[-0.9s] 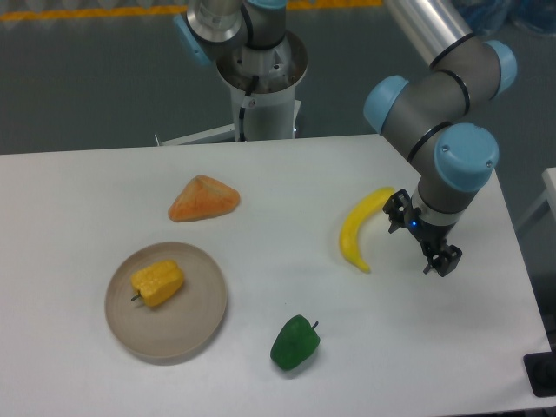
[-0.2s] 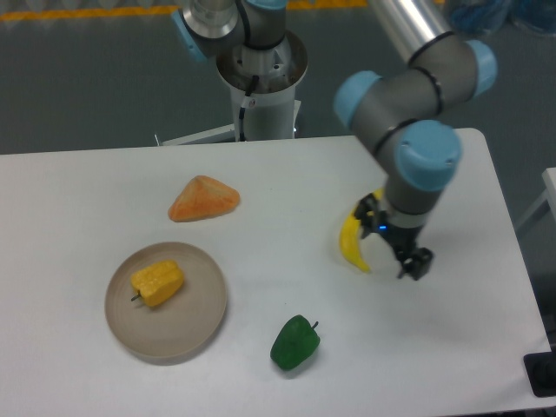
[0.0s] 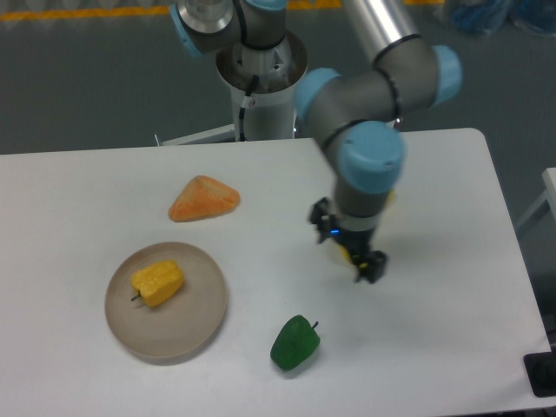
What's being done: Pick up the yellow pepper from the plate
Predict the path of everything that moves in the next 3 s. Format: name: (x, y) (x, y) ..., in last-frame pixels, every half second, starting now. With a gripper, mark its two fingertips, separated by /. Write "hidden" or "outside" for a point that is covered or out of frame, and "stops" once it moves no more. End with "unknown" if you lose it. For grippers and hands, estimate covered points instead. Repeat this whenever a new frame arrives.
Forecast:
yellow bell pepper: (157, 283) (157, 283) (157, 283) (157, 283) (177, 284) (235, 275) (333, 254)
gripper: (361, 276)/(326, 240) (244, 283)/(209, 250) (186, 293)/(153, 262) (172, 293)/(141, 262) (169, 291)/(166, 287) (233, 280)/(229, 278) (335, 248)/(331, 245)

